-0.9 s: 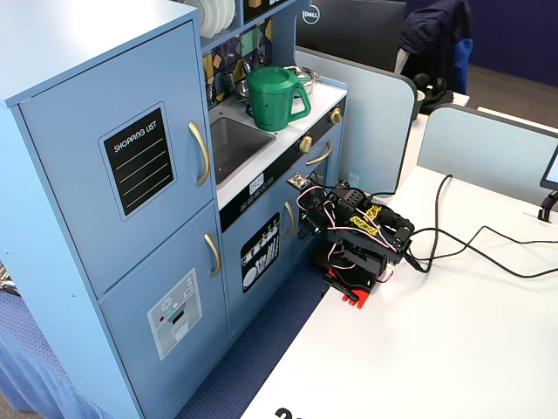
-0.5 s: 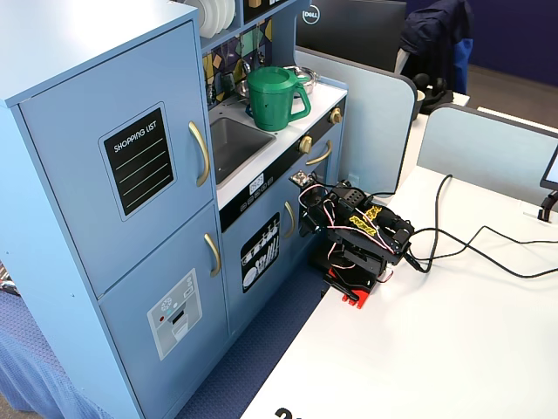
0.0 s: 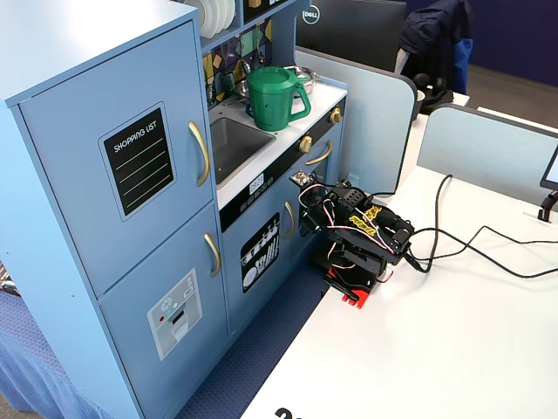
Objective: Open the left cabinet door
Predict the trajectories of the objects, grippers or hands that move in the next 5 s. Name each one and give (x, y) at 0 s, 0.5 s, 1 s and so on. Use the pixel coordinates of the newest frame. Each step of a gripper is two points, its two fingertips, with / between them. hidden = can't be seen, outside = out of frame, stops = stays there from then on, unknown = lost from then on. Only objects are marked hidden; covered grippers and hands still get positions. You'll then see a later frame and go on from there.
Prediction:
black robot gripper: (303, 235)/(301, 237) (302, 227)/(301, 229) (292, 206)/(293, 209) (277, 182)/(278, 185) (268, 159)/(264, 167) (259, 151)/(255, 170) (246, 152)/(243, 175) (232, 151)/(229, 176) (218, 153)/(216, 177) (206, 157)/(205, 180) (198, 164)/(198, 186)

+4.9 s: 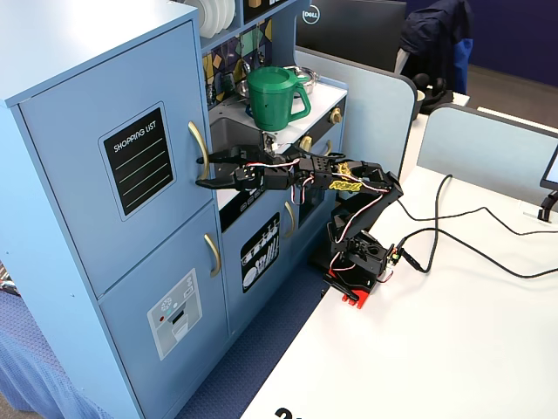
blue cabinet door with shopping list: (130, 156) (139, 160) (147, 163) (149, 164) (148, 163) (149, 164) (154, 169) (160, 179) (164, 183) stops
black robot gripper: (196, 161)/(195, 182) (206, 176)/(208, 199) (217, 192)/(221, 217) (233, 182)/(235, 206) (239, 168)/(238, 190) (234, 161)/(233, 181) (225, 169)/(225, 194) (235, 191)/(238, 216) (236, 193)/(240, 218) (239, 173)/(239, 195) (257, 182)/(255, 197)

